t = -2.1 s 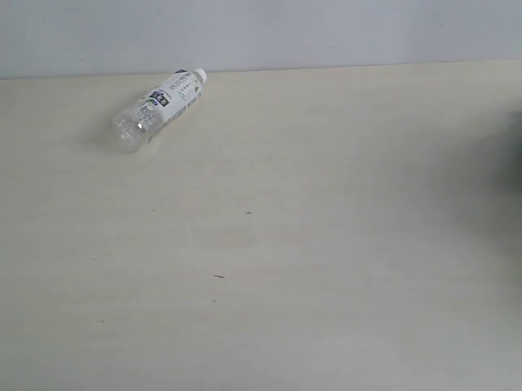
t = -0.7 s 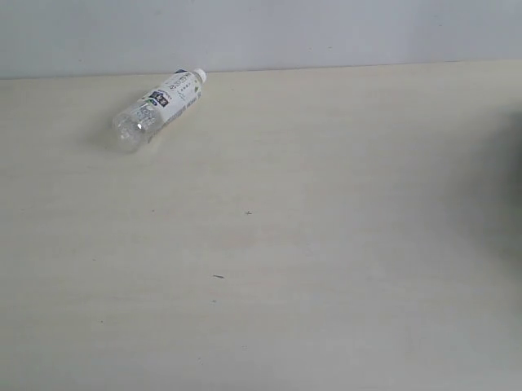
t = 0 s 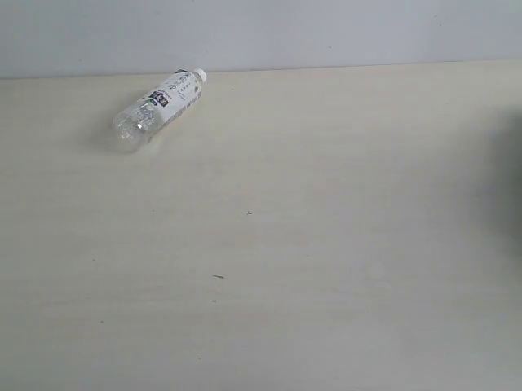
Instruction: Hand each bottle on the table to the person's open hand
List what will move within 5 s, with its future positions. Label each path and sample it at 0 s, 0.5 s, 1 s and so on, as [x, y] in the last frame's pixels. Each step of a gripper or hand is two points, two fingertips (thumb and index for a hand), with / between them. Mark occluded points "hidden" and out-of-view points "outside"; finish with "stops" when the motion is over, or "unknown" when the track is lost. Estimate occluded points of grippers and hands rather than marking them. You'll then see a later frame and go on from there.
person's hand: outside [465, 0]/[449, 0] [309, 56]/[250, 82] [305, 84]/[250, 113] [305, 89]/[250, 118] [305, 90]/[250, 119] stops
robot's left gripper: outside outside outside outside outside [10, 2]/[11, 3] outside [112, 89]/[113, 89] [132, 80]/[148, 86] [138, 83]/[174, 95] [138, 92]/[179, 107]

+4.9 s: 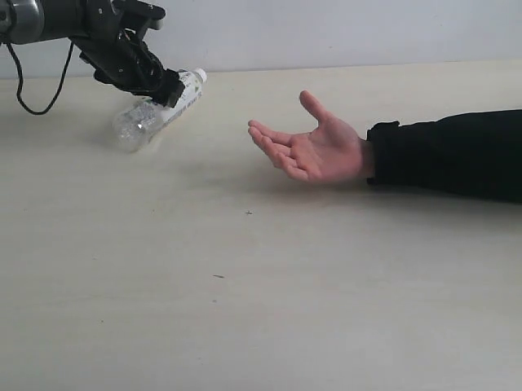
clear plastic bottle with white label: [159, 110] [159, 110] [153, 94] [222, 81] [279, 71] [286, 69] [288, 73] [290, 77] [295, 78] [305, 81] [324, 89]
robot's left gripper: [138, 91]/[179, 106] [141, 110]/[180, 124] [139, 97]/[172, 109] [184, 87]/[223, 89] [261, 104]/[307, 83] [273, 100]/[314, 64] [278, 110]/[319, 74] [278, 110]/[319, 74] [288, 106]/[324, 65] [303, 101]/[332, 50] [328, 114]/[358, 63]

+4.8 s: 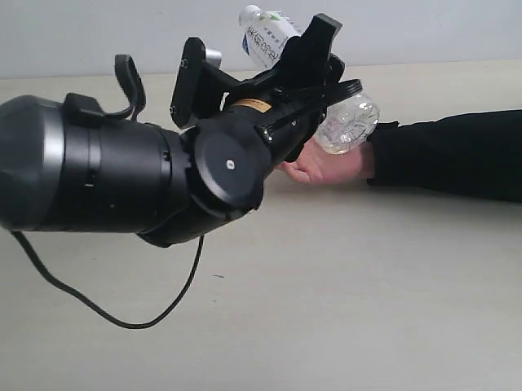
clear plastic bottle with white label: [310, 85] [344, 96] [323, 102] [320, 119] [317, 119] [318, 126] [316, 129] [312, 126] [308, 124] hidden hidden
person's hand: [303, 94]/[250, 122] [303, 94]/[250, 122] [303, 94]/[250, 122] [303, 94]/[250, 122] [304, 94]/[252, 123] [306, 97]/[261, 125] [308, 101]/[276, 127] [307, 100]/[276, 126] [307, 99]/[276, 125] outside outside
robot's left gripper: [307, 116]/[334, 63] [330, 127]/[369, 85] [301, 134]/[345, 104] [299, 150]/[341, 123] [296, 152]/[338, 126] [298, 155]/[342, 129] [294, 158]/[346, 126] [288, 161]/[352, 122] [297, 96]/[343, 64] [279, 7]/[282, 7] [168, 52]/[227, 31]

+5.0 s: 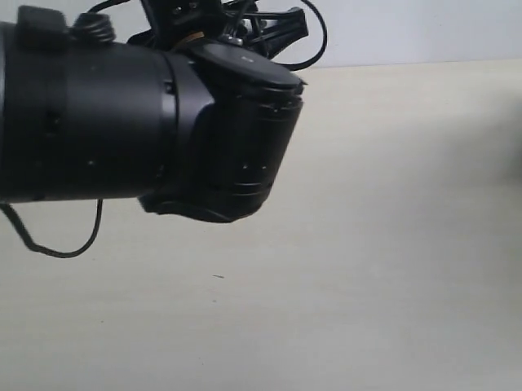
robot's left gripper: [168, 52]/[227, 31] [207, 50]/[208, 49] [330, 96]/[332, 96] [360, 81]/[362, 82] [265, 41]/[267, 42] [252, 84]/[254, 85] [253, 106]/[254, 107] outside outside outside outside

